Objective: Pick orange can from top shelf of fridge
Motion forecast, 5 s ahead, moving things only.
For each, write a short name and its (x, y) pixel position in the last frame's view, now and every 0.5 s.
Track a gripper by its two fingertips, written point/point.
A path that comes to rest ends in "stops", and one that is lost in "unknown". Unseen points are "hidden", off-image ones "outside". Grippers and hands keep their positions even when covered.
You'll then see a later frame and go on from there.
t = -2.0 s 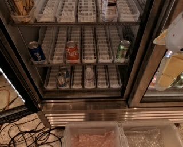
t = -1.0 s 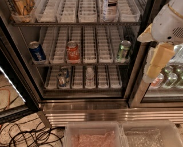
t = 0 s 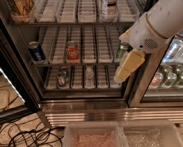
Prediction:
robot gripper: (117, 80)/(120, 38) (106, 78)/(110, 35) (93, 77)/(102, 34) (65, 67)/(80, 31) (54, 63)/(72, 28) (46, 59)/(67, 25) (27, 51)/(51, 20) (20, 39)/(48, 11) (18, 37)/(47, 9) (6, 29)/(38, 3) (1, 21)/(34, 1)

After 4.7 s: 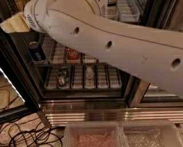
robot gripper: (2, 26)/(35, 1) (1, 19)/(33, 1) (0, 11)/(32, 0) (0, 3)/(32, 0) (0, 0)/(29, 0) (0, 2)/(25, 0) (0, 6)/(24, 0) (1, 8)/(27, 0) (4, 8)/(32, 1) (6, 7)/(36, 1) (5, 6)/(35, 0)

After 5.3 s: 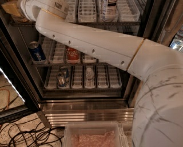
orange can: (21, 8) (21, 7) (22, 7) (22, 6) (22, 6) (22, 3) (23, 1) (28, 4) (35, 15) (40, 16) (51, 18)
robot gripper: (2, 6)/(33, 0) (6, 5)/(30, 1) (10, 6)/(28, 2) (11, 5)/(28, 2) (10, 4)/(29, 1) (10, 1)/(29, 0) (12, 0)/(31, 0) (17, 2)/(36, 0) (24, 11)/(44, 9) (28, 12)/(48, 10) (39, 16)/(59, 14)

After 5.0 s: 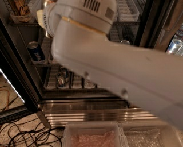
orange can: (51, 18) (60, 24) (68, 29) (74, 33) (74, 33) (74, 32) (74, 31) (84, 35) (90, 43) (95, 55) (105, 77)
robot gripper: (39, 16)/(59, 14) (48, 21)/(69, 21) (56, 27)/(79, 28) (62, 30)/(85, 32) (62, 30)/(85, 32) (62, 30)/(85, 32) (62, 28)/(85, 30) (73, 33)/(94, 36) (80, 41)/(101, 45) (84, 52)/(105, 57) (94, 73)/(114, 80)

